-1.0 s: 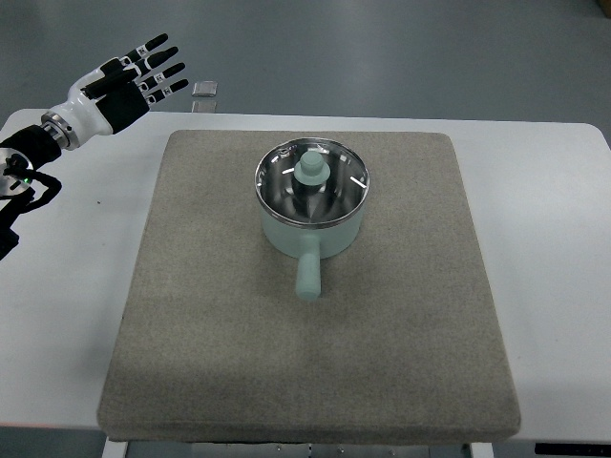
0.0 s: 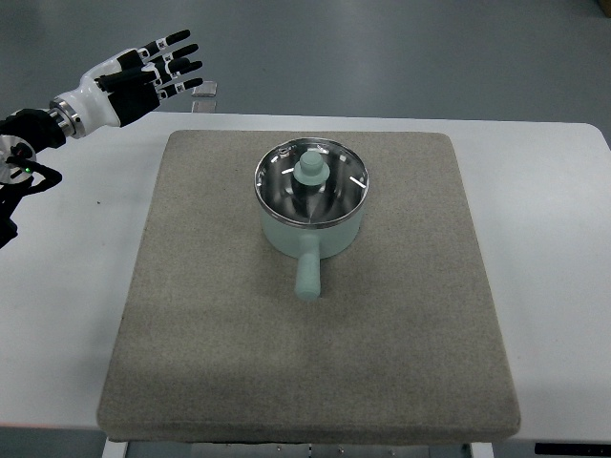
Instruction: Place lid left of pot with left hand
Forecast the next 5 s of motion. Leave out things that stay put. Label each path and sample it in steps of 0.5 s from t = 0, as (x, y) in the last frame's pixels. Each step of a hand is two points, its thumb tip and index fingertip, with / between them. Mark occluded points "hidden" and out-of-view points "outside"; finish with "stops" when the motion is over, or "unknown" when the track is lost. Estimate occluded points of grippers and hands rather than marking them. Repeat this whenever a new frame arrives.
black and white robot hand: (188, 63)/(189, 32) (227, 86)/(232, 33) (259, 136)/(289, 66) (265, 170)/(321, 108) (269, 177)/(337, 126) (278, 183)/(347, 139) (283, 187)/(349, 150) (287, 186)/(341, 159) (295, 180)/(340, 158) (302, 175)/(330, 163) (304, 172)/(327, 164)

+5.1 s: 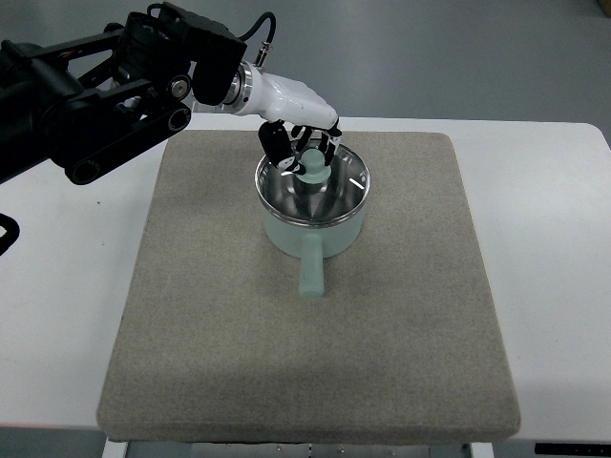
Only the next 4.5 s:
glass lid with mint green knob: (312, 179) (316, 172) (259, 149) (183, 173) (188, 192) (193, 200) (198, 207) stops
black and white robot hand: (305, 172)/(327, 164) (307, 163)/(329, 154) (249, 140)/(271, 129) (175, 164)/(195, 153) (180, 184)/(201, 167) (188, 189)/(219, 143) (191, 181)/(224, 113) (177, 115)/(177, 55) (168, 75)/(168, 38) (162, 57)/(171, 47)

